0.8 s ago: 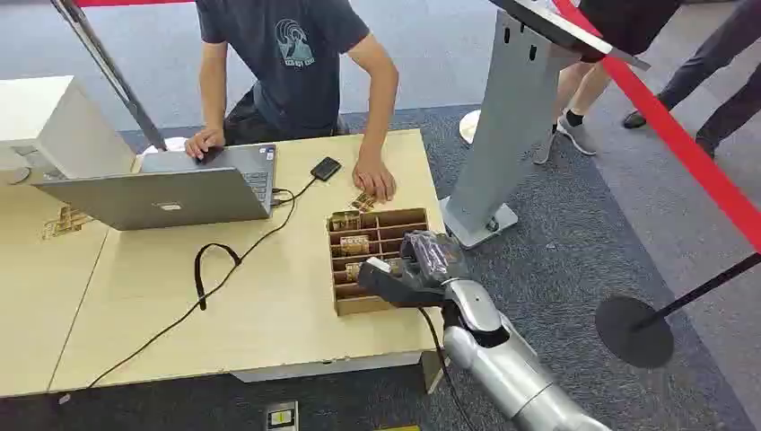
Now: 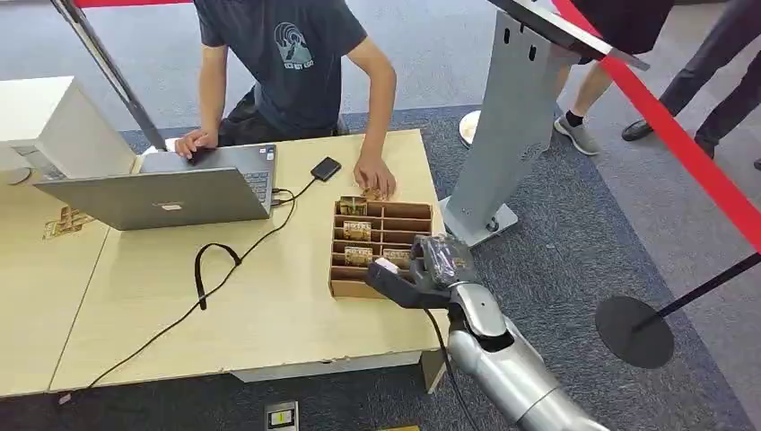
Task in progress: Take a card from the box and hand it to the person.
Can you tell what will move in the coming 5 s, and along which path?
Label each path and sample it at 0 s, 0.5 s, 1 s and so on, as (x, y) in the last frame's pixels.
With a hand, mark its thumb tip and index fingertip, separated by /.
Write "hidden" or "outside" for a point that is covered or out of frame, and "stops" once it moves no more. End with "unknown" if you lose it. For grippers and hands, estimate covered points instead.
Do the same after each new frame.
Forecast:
five-fingered robot hand: (411, 267)/(416, 251) (405, 262)/(407, 243) (400, 258)/(398, 235) (395, 256)/(392, 230) (394, 259)/(394, 234) (394, 263)/(397, 239) (397, 266)/(401, 243) (400, 269)/(403, 246) (398, 266)/(400, 250) (394, 264)/(396, 252) (393, 260)/(396, 249)
human hand on the right: (359, 186)/(370, 195) (348, 200)/(360, 205) (338, 215)/(349, 215) (332, 223)/(344, 221) (345, 207)/(360, 212) (358, 192)/(376, 204) stops

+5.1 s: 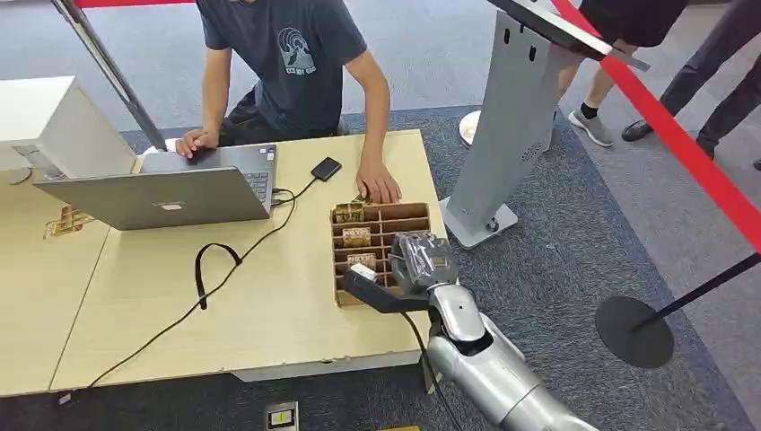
gold printed card: (402, 260) (400, 252) (400, 240) (400, 227) (398, 211) (385, 193) (370, 182) (367, 181) (358, 177) (363, 191) (368, 199)
five-fingered robot hand: (392, 258)/(396, 248) (390, 251)/(395, 242) (390, 239)/(394, 228) (390, 224)/(393, 214) (387, 209)/(390, 199) (373, 193)/(377, 183) (358, 189)/(360, 177) (359, 192)/(361, 180) (356, 205)/(361, 151) (353, 213)/(360, 138) (353, 220)/(369, 141)
human hand on the left: (200, 146)/(190, 157) (200, 146)/(190, 157) (200, 146)/(190, 157) (200, 146)/(190, 157) (200, 146)/(190, 157) (200, 146)/(190, 157) (200, 146)/(190, 157) (200, 146)/(190, 157) (200, 146)/(190, 157) (200, 146)/(190, 157) (219, 144)/(212, 156)
human hand on the right: (361, 194)/(376, 204) (351, 188)/(364, 198) (340, 212)/(352, 210) (332, 217)/(343, 214) (342, 196)/(358, 200) (353, 183)/(376, 185) (339, 175)/(358, 180) (345, 176)/(364, 179) (343, 169)/(361, 174) (356, 182)/(369, 189) (359, 188)/(371, 194)

